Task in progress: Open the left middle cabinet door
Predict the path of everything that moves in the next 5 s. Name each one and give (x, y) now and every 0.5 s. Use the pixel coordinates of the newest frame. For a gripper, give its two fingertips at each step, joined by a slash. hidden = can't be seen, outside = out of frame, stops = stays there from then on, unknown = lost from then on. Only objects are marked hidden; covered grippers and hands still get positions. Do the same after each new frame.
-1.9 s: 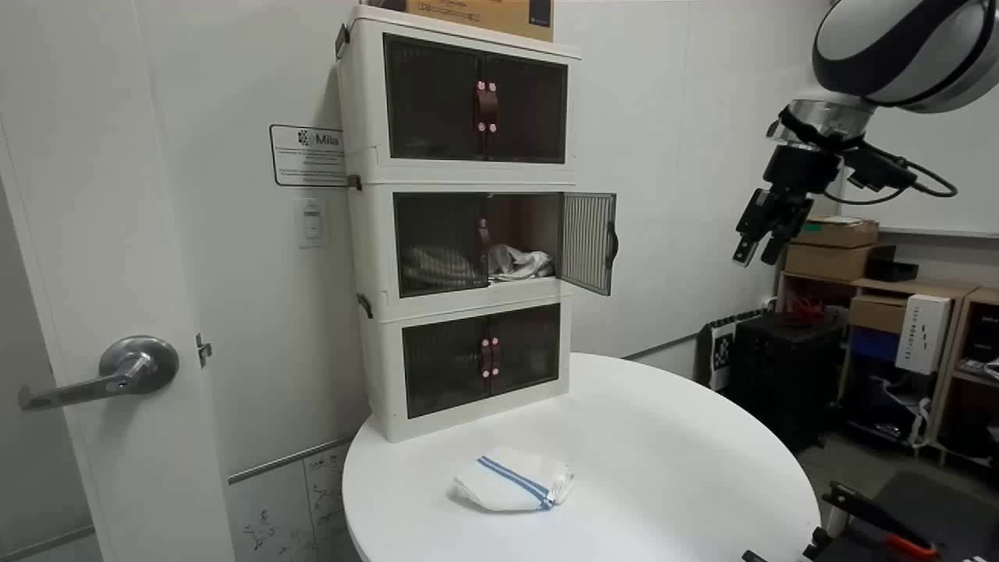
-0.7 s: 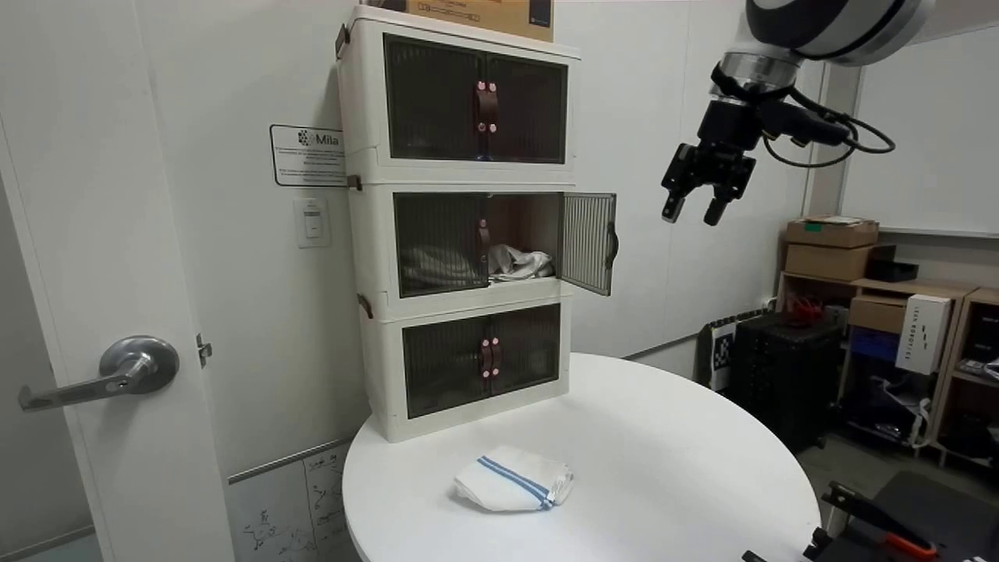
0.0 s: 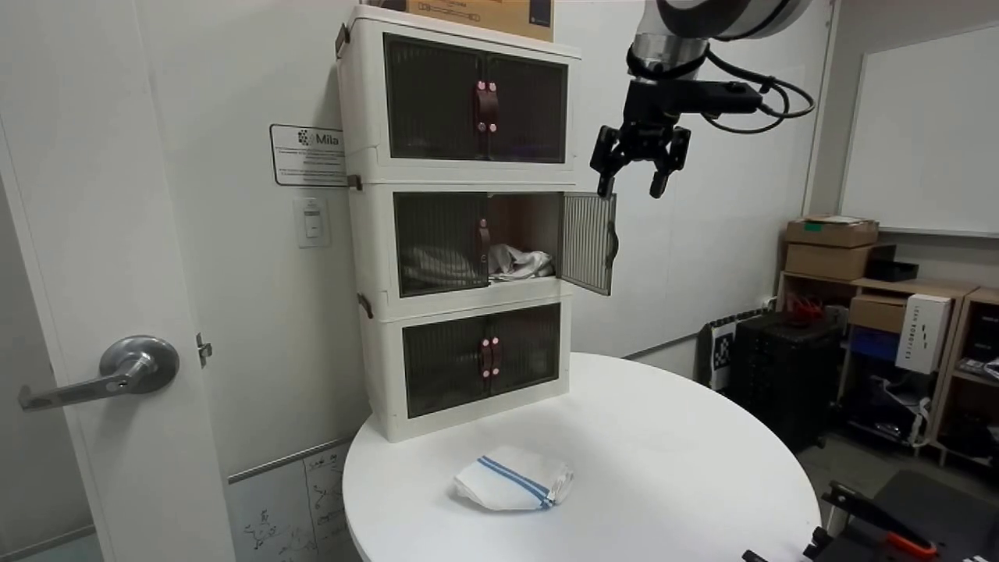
gripper: (653, 196)/(606, 199) (617, 202)/(569, 210) (581, 219)/(534, 228) (547, 228)/(502, 238) (525, 238)/(483, 250) (515, 240)/(475, 252) (518, 234)/(481, 245) (518, 236)/(480, 245) (522, 238)/(485, 246) (525, 241)/(489, 247) (508, 245)/(491, 247)

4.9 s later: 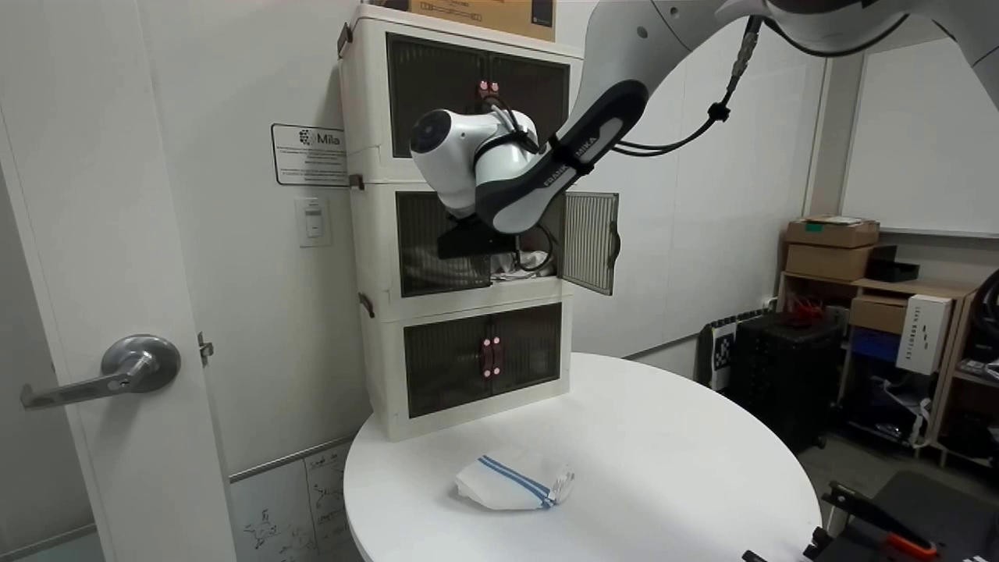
gripper: (510, 245)/(490, 246) (501, 253)/(498, 253) (510, 258)/(499, 259) (529, 255)/(495, 260) (534, 253)/(491, 259) (531, 252)/(488, 257) (515, 252)/(469, 255) (514, 231)/(467, 236) (522, 181)/(473, 189) (547, 160)/(507, 177) (540, 161)/(510, 174)

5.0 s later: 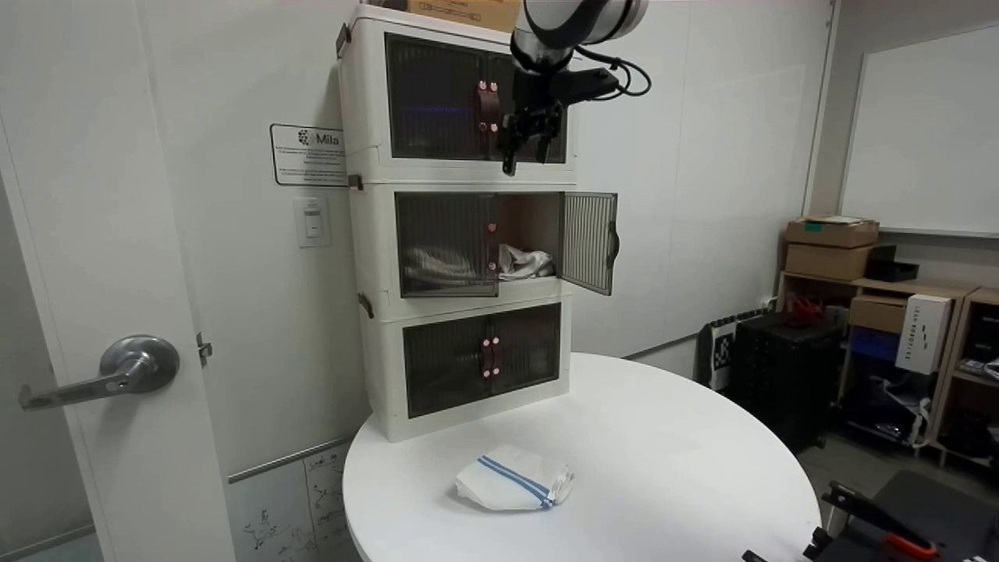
dark translucent cabinet door with red handle: (448, 245) (448, 245) (448, 245) (446, 246) (438, 248) (430, 250) (422, 252) (414, 252) (407, 253) stops
gripper: (540, 161)/(510, 174) (524, 202)/(503, 206) (511, 213)/(494, 222) (493, 215)/(480, 228) (478, 212)/(463, 226) (455, 215)/(430, 227) (443, 217)/(400, 224) (432, 215)/(381, 217) (426, 181)/(371, 178) (461, 58)/(404, 42) (555, 92)/(507, 83)

